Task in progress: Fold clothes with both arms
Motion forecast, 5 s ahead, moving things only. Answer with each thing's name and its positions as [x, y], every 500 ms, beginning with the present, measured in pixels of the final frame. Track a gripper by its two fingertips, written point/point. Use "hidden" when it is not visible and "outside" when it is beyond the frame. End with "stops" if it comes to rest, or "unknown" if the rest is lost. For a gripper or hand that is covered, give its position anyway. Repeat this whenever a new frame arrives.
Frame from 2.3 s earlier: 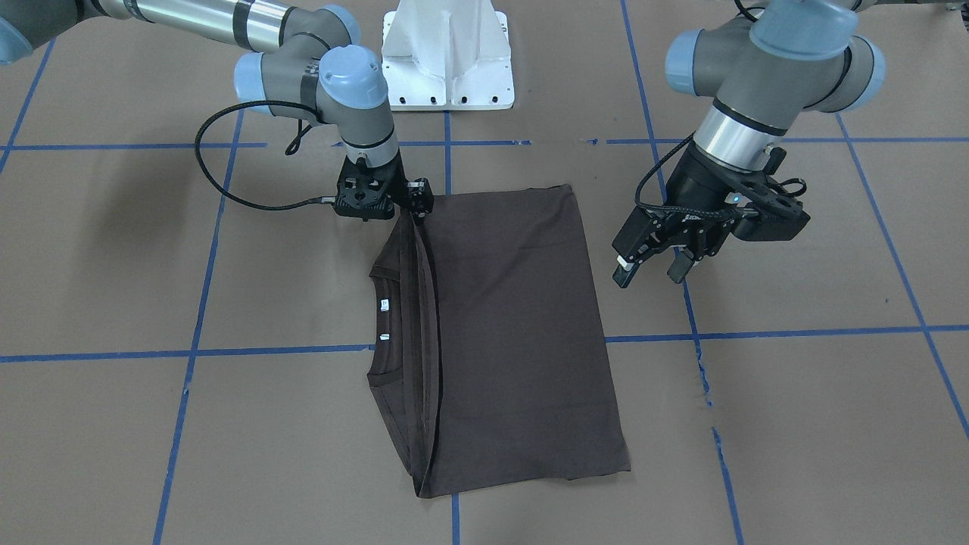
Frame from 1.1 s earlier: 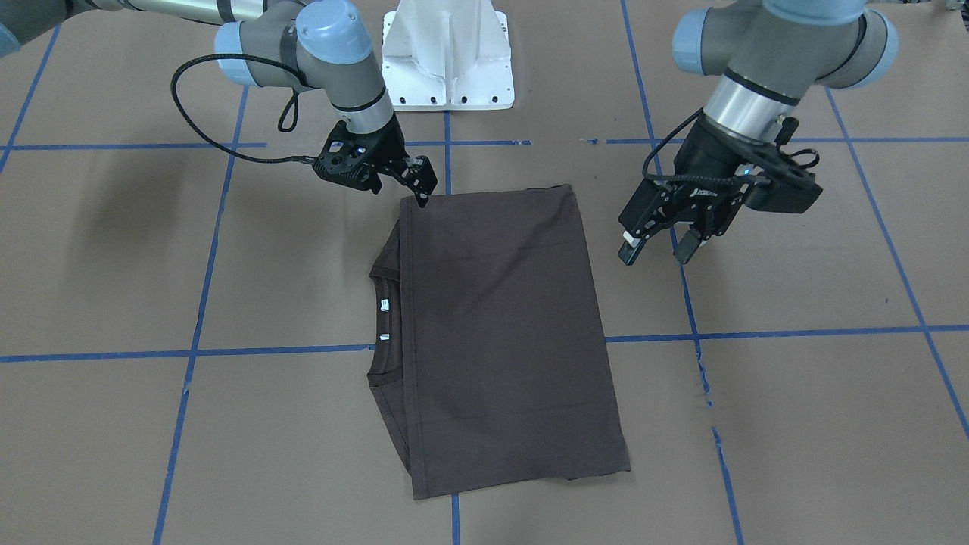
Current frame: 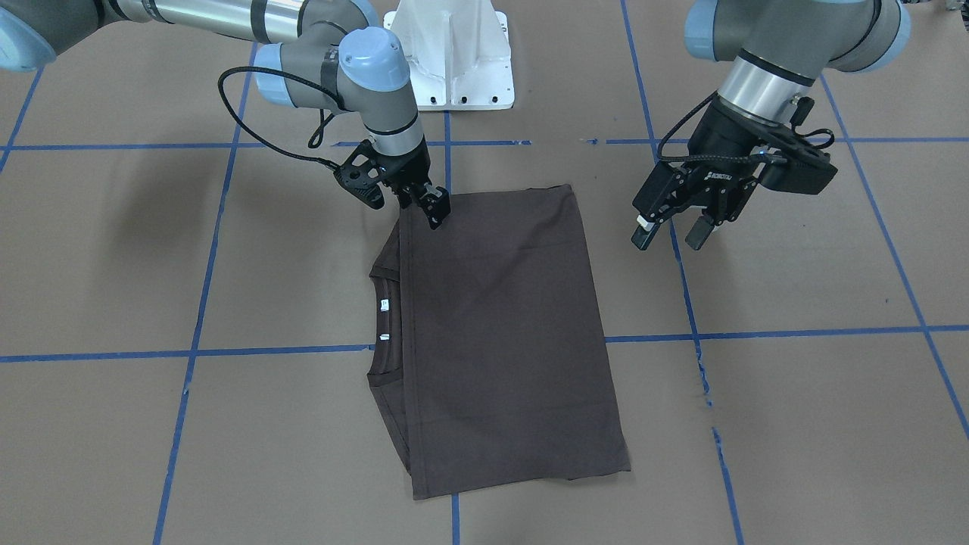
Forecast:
dark brown T-shirt: [497, 342] [497, 342] [497, 342] [495, 340] [492, 338] [482, 326] [464, 305] [461, 300] [458, 295] [453, 283] [447, 257]
robot's left gripper: [689, 248]/[639, 247] [689, 248]/[640, 247] [690, 247]/[641, 246] [690, 246]/[641, 244] [689, 245]/[640, 244] [654, 217]/[609, 217] [554, 161]/[515, 165] [537, 145]/[501, 155] [534, 144]/[503, 156] [527, 151]/[513, 156] [515, 142]/[515, 142]
robot's right gripper: [436, 226]/[408, 207] [433, 230]/[405, 211] [430, 228]/[405, 211] [422, 222]/[414, 216] [422, 218]/[420, 217] [399, 196]/[398, 195] [386, 175]/[385, 174] [383, 168]/[382, 167] stops

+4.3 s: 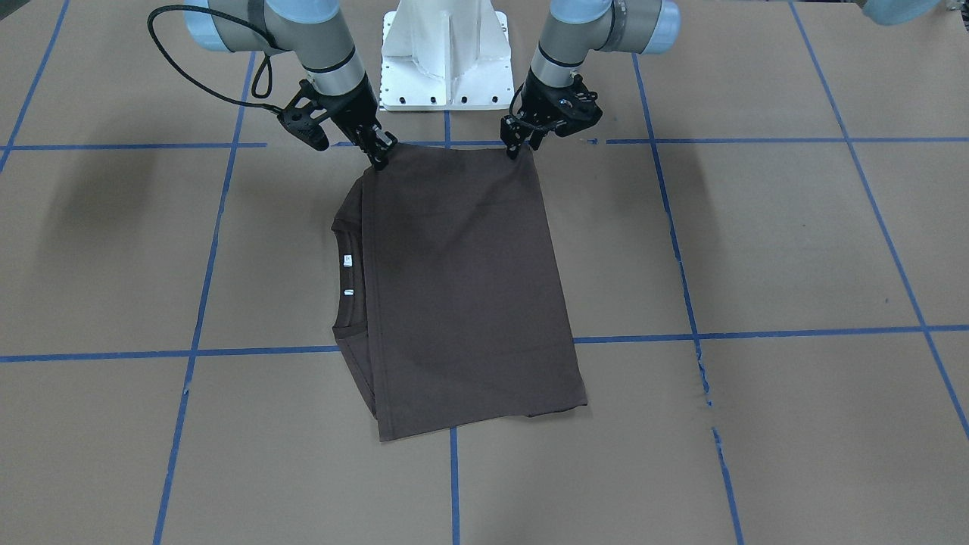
dark brown T-shirt: [456, 292] [449, 267] [443, 241] [441, 242] [441, 272] [442, 291] [446, 303] [450, 313] stops
robot's left gripper: [532, 149]/[508, 157] [518, 151]/[517, 151] [510, 107]/[510, 107] [527, 123]/[526, 123] [537, 194]/[536, 194] [549, 266]/[547, 266] [591, 382]/[569, 388] [628, 378]/[579, 385] [732, 363]/[677, 352] [945, 339]/[878, 315] outside/[966, 227]
robot's right gripper: [382, 167]/[381, 166] [383, 166]/[381, 165] [382, 128]/[381, 127] [372, 152]/[371, 151] [381, 219]/[379, 217] [382, 271]/[380, 270] [382, 390]/[369, 379] [347, 415]/[305, 382] [194, 397]/[142, 379] outside outside

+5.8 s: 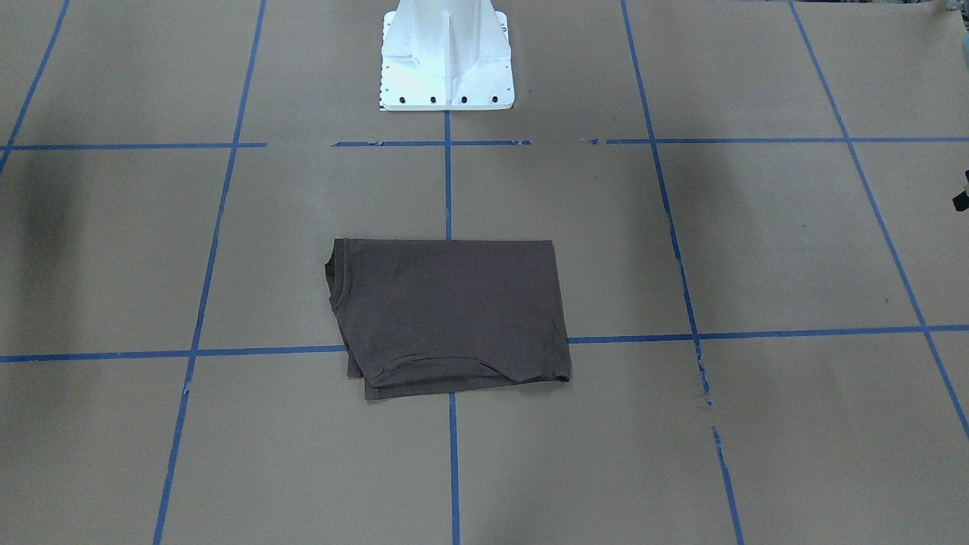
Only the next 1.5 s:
robot's left gripper: outside/[955, 208] outside/[967, 206] outside outside

